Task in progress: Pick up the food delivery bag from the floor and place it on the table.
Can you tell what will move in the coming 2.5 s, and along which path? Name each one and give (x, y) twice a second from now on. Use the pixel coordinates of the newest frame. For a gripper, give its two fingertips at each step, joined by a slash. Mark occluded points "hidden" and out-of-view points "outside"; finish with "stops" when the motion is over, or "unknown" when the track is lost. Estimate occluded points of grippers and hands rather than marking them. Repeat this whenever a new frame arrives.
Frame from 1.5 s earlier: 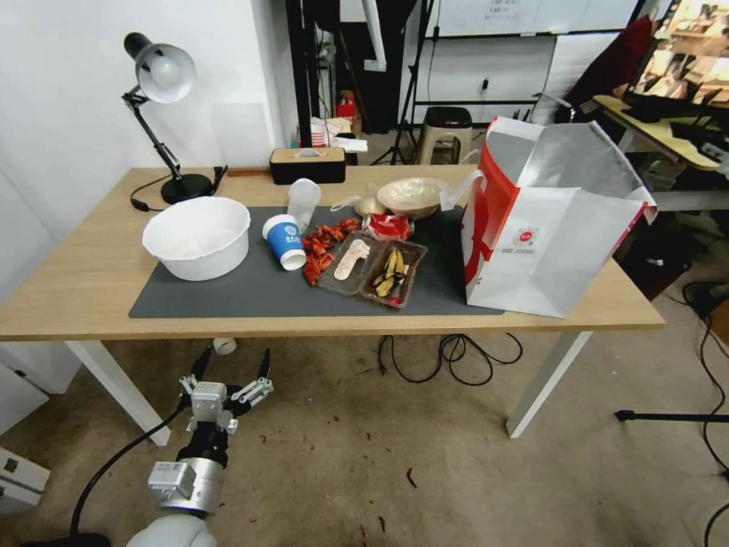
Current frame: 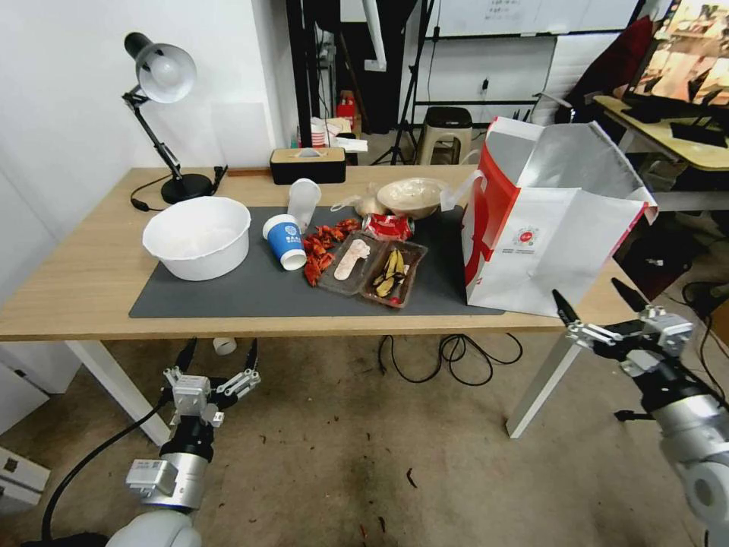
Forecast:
robot's left gripper: (198, 338)/(256, 340) (201, 338)/(260, 341) (196, 325)/(258, 329) stops
robot's right gripper: (606, 279)/(550, 292) (588, 284)/(530, 295) (570, 305)/(511, 314) (552, 311)/(494, 323) stops

